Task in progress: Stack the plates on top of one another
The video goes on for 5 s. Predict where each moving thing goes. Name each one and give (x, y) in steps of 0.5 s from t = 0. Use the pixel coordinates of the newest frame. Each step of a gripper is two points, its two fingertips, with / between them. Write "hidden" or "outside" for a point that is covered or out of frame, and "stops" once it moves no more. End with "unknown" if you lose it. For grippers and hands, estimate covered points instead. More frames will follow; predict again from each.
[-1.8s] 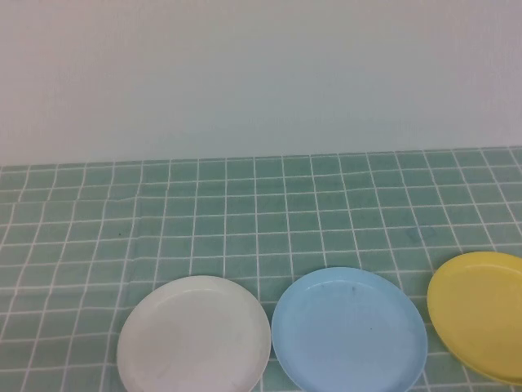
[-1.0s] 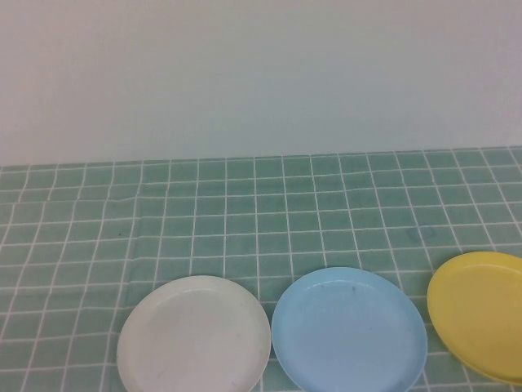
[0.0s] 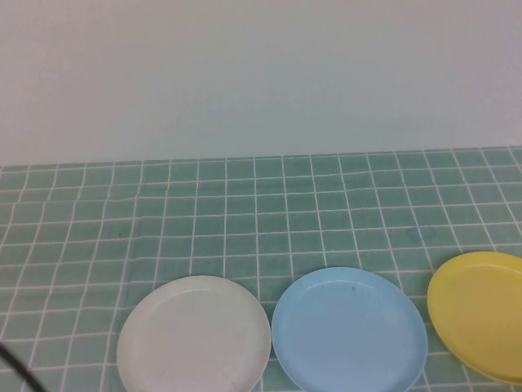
white plate: (194, 341) (194, 341) (194, 341) (194, 341) (194, 341) (194, 341) (197, 322) (239, 266) (318, 277) (357, 307) (358, 322)
robot's left gripper: outside (78, 258)/(78, 258) (113, 326)/(122, 323) (97, 342)/(124, 333) (114, 367)/(139, 355) (125, 363)/(130, 361) (126, 356)/(126, 356) (142, 252)/(143, 252) (260, 275)/(261, 275) (287, 294)/(287, 294) (281, 298)/(296, 294)

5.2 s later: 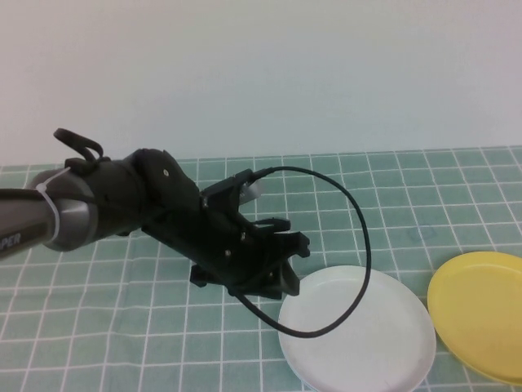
robot's left gripper: (284, 293)/(297, 290) (294, 217)/(294, 217) (278, 149)/(278, 149) (263, 134)/(263, 134) (121, 98)/(121, 98) outside outside outside stops

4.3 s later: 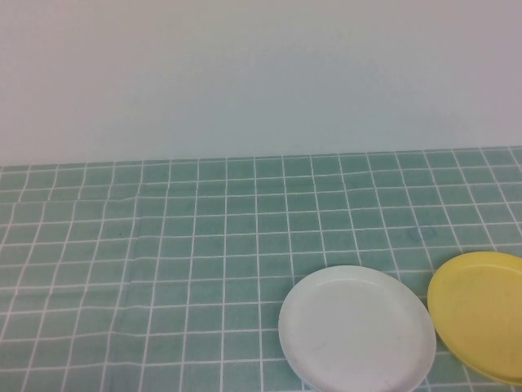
yellow plate: (504, 318) (504, 318) (504, 318) (504, 318) (504, 318) (504, 318) (504, 318) (504, 318) (503, 317) (504, 285) (454, 262)

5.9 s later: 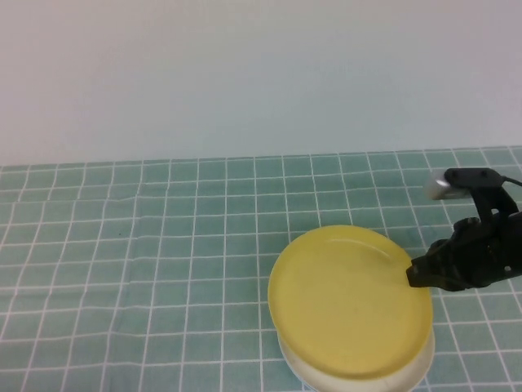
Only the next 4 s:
yellow plate: (351, 302) (352, 312) (354, 322) (355, 328) stops
robot's right gripper: (413, 276)/(414, 276) (409, 286)/(418, 284) (415, 258)/(423, 256) (477, 149)/(478, 148) (513, 120)/(513, 120) outside outside outside outside

